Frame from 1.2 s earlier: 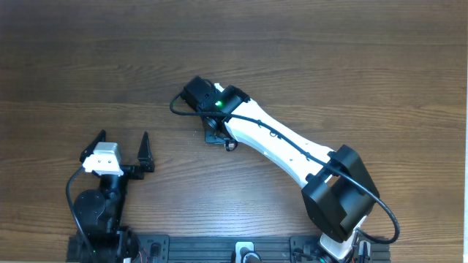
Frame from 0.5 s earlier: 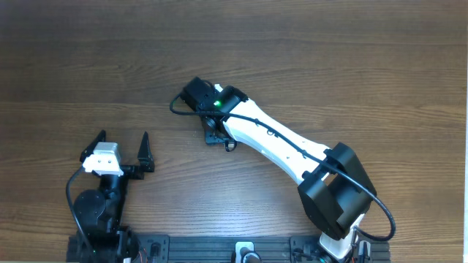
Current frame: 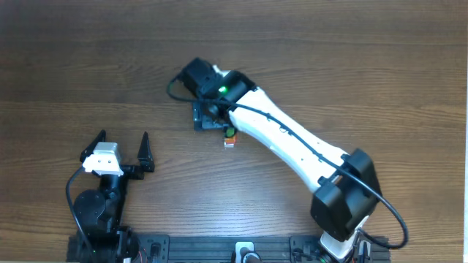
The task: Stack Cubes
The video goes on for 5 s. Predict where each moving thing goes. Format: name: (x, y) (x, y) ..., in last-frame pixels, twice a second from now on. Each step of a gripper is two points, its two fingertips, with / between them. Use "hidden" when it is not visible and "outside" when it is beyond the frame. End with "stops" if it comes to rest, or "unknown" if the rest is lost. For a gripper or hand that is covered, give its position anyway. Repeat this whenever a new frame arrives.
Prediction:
robot's right gripper: (206, 120)/(243, 117) (257, 109)/(293, 111) (260, 139)/(292, 140) (258, 144)/(288, 143) (263, 142)/(280, 142) (267, 142)/(275, 142) (271, 145)/(276, 145) (248, 118)/(253, 117) (227, 129)/(233, 128) stops

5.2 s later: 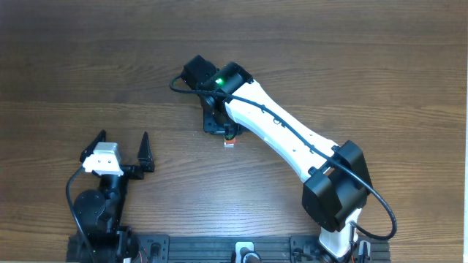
robot's right gripper: (225, 129)/(230, 129) (225, 129)/(230, 129) (225, 130)/(230, 130) (217, 130)/(239, 129) (211, 109)/(246, 108) (295, 58)/(331, 63) (324, 70)/(364, 77) (328, 113)/(367, 120) (326, 129)/(366, 133) (317, 136)/(356, 136) (316, 136)/(355, 135)

